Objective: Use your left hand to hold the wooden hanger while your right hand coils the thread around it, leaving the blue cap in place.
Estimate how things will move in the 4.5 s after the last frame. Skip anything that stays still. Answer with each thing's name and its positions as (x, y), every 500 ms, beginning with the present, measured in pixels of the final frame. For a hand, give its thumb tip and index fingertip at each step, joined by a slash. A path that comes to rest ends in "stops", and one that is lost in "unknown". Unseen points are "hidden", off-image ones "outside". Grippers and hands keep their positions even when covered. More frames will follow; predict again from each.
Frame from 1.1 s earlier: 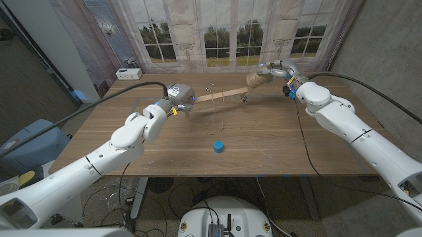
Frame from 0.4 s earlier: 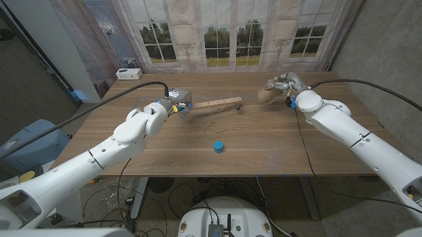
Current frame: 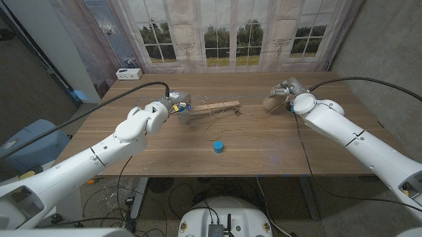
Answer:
wooden hanger: (206, 109) (206, 111) (206, 113) (207, 115) (208, 117) stops
left robot hand: (184, 123)/(188, 109) (183, 125)/(187, 111) (186, 127)/(189, 111) (190, 121)/(191, 106) (193, 114)/(194, 100) (196, 108)/(196, 93) (196, 99)/(195, 83) (191, 91)/(189, 74) (185, 84)/(182, 68) (181, 79)/(177, 65)
right robot hand: (270, 94)/(275, 89) (272, 99)/(277, 94) (270, 101)/(277, 95) (269, 97)/(276, 92) (267, 94)/(276, 88) (265, 90)/(274, 84) (259, 83)/(270, 77) (260, 75)/(269, 70) (267, 71)/(275, 67) (274, 70)/(282, 67)

